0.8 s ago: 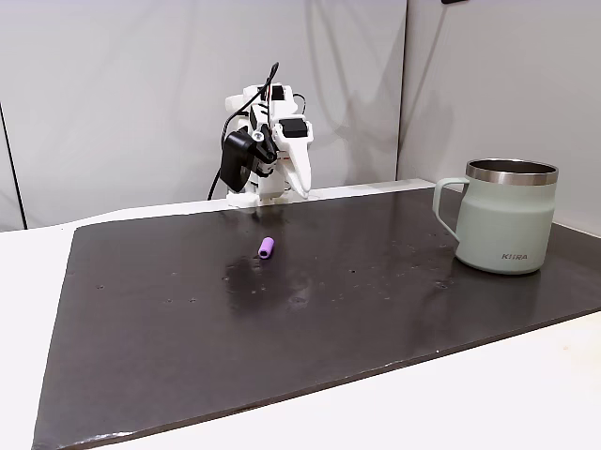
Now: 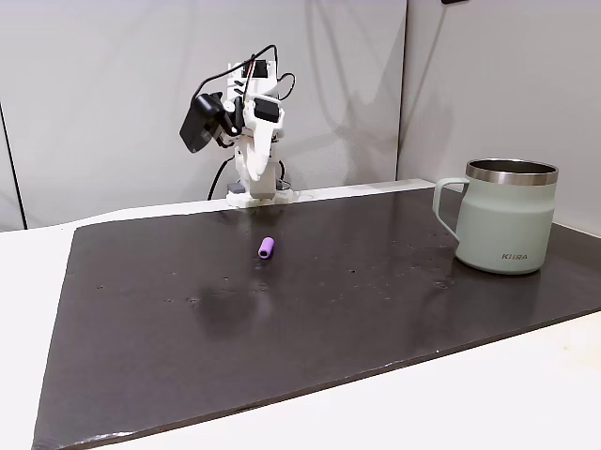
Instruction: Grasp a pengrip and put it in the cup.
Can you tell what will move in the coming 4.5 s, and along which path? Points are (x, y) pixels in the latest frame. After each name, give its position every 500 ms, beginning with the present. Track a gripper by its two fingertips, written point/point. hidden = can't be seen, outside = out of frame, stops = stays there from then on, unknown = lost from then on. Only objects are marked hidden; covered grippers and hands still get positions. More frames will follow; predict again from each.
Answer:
purple pen grip: (267, 247) (267, 247) (267, 247) (267, 247) (267, 247) (267, 247) (263, 248) (274, 216) (355, 160) (452, 125)
white robot gripper: (254, 178)/(257, 179) (228, 164)/(231, 166) (231, 167)/(239, 160) (228, 196)/(240, 195) (239, 221)/(273, 223) (251, 243)/(289, 245) (255, 250)/(275, 252) (266, 216)/(284, 220) (346, 159)/(366, 164) (442, 125)/(463, 125)

